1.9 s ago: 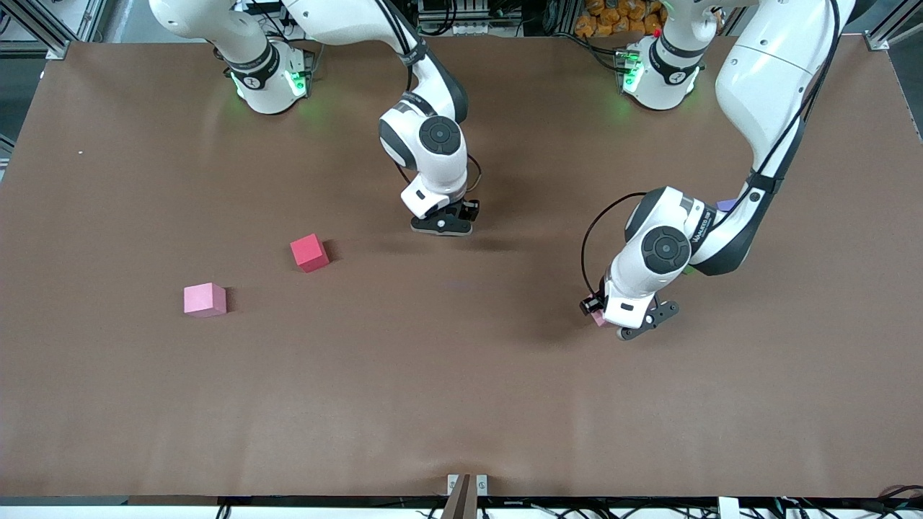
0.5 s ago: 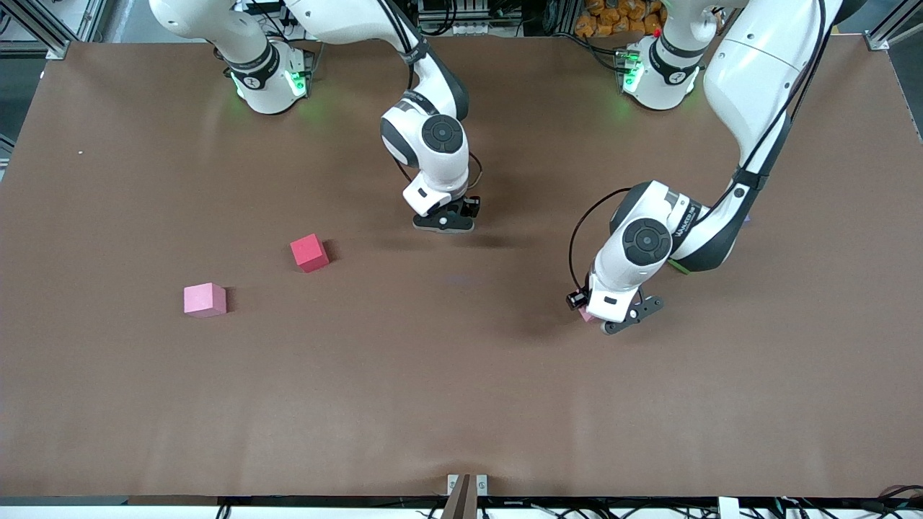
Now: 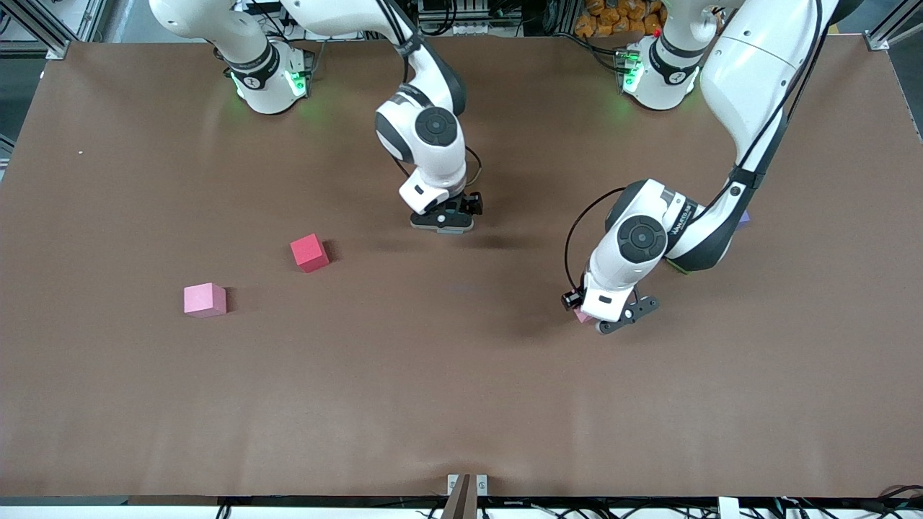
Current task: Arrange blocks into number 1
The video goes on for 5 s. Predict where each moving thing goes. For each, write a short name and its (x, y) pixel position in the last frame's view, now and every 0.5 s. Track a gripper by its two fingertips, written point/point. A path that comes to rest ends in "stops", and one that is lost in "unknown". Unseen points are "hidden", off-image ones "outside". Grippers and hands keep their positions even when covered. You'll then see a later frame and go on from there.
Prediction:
pink block: (588, 307) (544, 293) (488, 265) (469, 263) (455, 252) (453, 248) stops
robot's left gripper: (572, 305)/(594, 294) (527, 289)/(552, 284) (463, 259)/(487, 256) (447, 259)/(471, 255) (442, 250)/(465, 247) (438, 246)/(461, 243) (435, 242)/(458, 240) (429, 241)/(464, 238) (425, 238)/(463, 235) (438, 232)/(476, 226) (505, 277)/(544, 259)
robot's right gripper: (430, 217)/(467, 218) (371, 226)/(412, 225) (270, 252)/(315, 246) (237, 260)/(281, 249) (256, 265)/(295, 253) (257, 266)/(296, 254) (270, 264)/(308, 251) (277, 268)/(313, 253) (281, 266)/(316, 251) (286, 263)/(321, 248) (293, 263)/(326, 248)

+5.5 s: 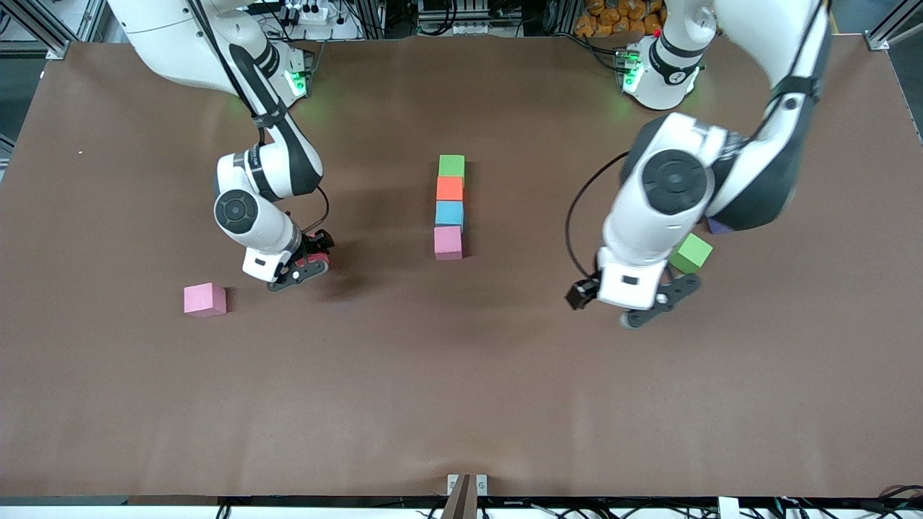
red block: (309, 252) (308, 255) (313, 258) (341, 264) (378, 268) (394, 275) hidden hidden hidden hidden hidden
robot's left gripper: (581, 304)/(620, 279) (661, 302)/(704, 276) (675, 260)/(720, 237) (674, 222)/(719, 201) (709, 208)/(764, 201) (748, 186)/(808, 184) (749, 176)/(813, 176) stops
robot's right gripper: (294, 264)/(324, 251) (293, 265)/(318, 256) (295, 267)/(319, 258) (329, 270)/(356, 264) (362, 272)/(390, 269) (390, 278)/(418, 277) (425, 271)/(452, 272) (428, 271)/(455, 272) (431, 274)/(458, 274) stops

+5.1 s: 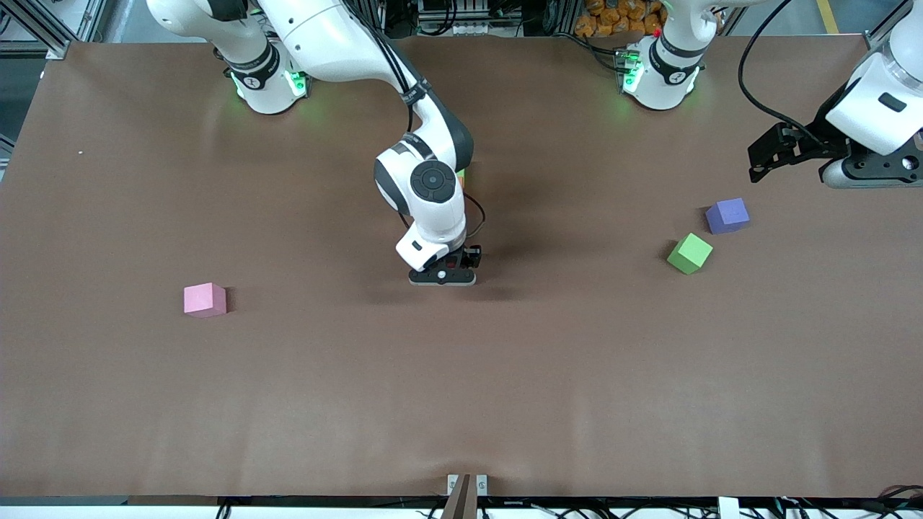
robot's right gripper: (435, 271)/(463, 271) (435, 270)/(464, 270) (430, 269)/(469, 269) (405, 258)/(447, 259) (300, 226)/(349, 226) (224, 161)/(282, 166) (176, 164)/(239, 164) (147, 169)/(212, 167) (140, 169)/(204, 167) (78, 177)/(140, 179) (57, 176)/(120, 176)

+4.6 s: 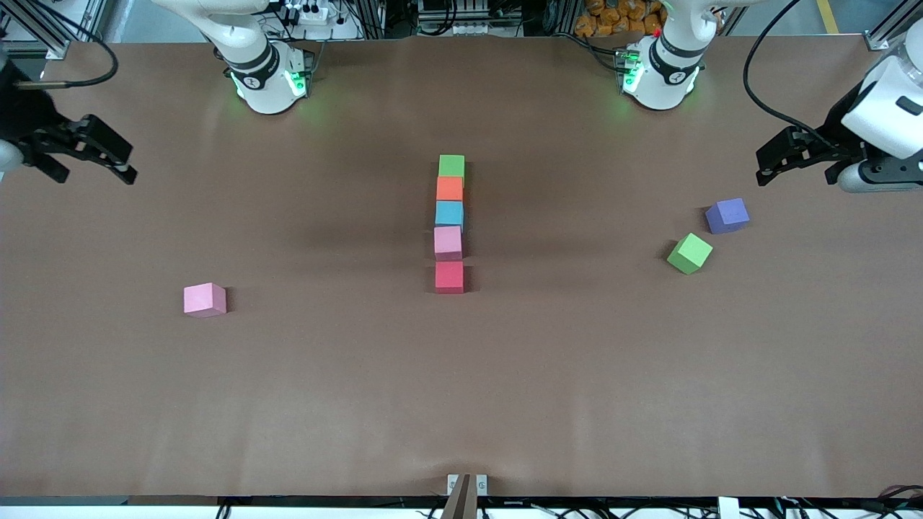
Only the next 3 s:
robot's right gripper: (70, 178)/(132, 180) (57, 175)/(120, 175) (50, 173)/(114, 173) (45, 171)/(110, 170) stops

